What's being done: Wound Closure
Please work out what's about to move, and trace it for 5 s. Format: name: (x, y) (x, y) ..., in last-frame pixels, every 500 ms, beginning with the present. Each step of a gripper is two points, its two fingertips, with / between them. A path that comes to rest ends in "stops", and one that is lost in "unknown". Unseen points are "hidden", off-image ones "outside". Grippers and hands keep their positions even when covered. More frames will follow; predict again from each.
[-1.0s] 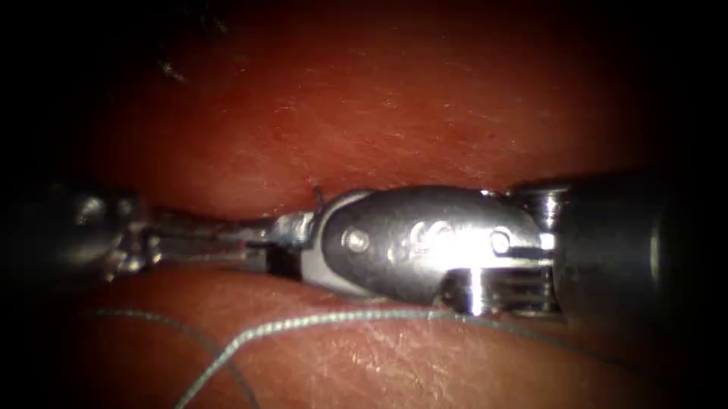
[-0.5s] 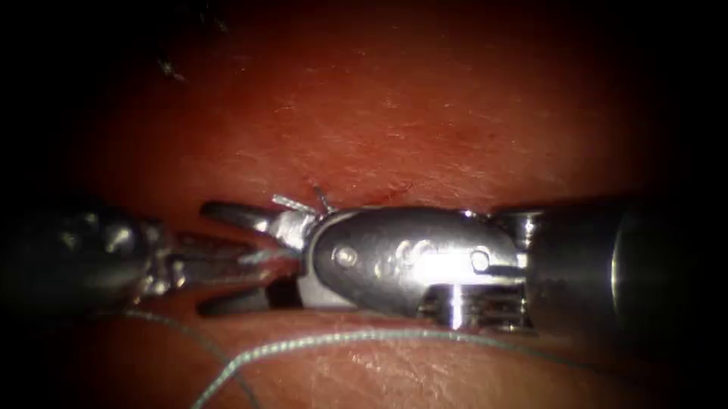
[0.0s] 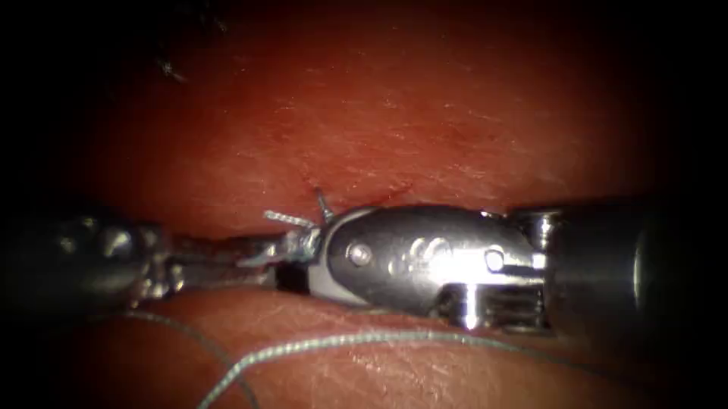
short suture thread piece: (275, 253) (259, 241) (240, 226) (224, 210) hidden (278, 38) (362, 114) (391, 85) stops
left gripper: (268, 252)/(268, 270) (241, 235)/(241, 253) (210, 215)/(210, 233) (185, 194)/(187, 214) outside (242, 16)/(249, 49) (276, 34)/(308, 142) (238, 64)/(262, 155) (228, 71)/(240, 176) (256, 81)/(258, 228) (240, 78)/(250, 210)
right gripper: (212, 262)/(210, 276) (224, 257)/(223, 270) (235, 254)/(234, 266) (235, 259)/(235, 271) (260, 237)/(261, 269) (391, 118)/(387, 230) (473, 97)/(468, 196) (466, 104)/(459, 202) (471, 101)/(464, 200) (504, 81)/(500, 185) (543, 89)/(540, 200)

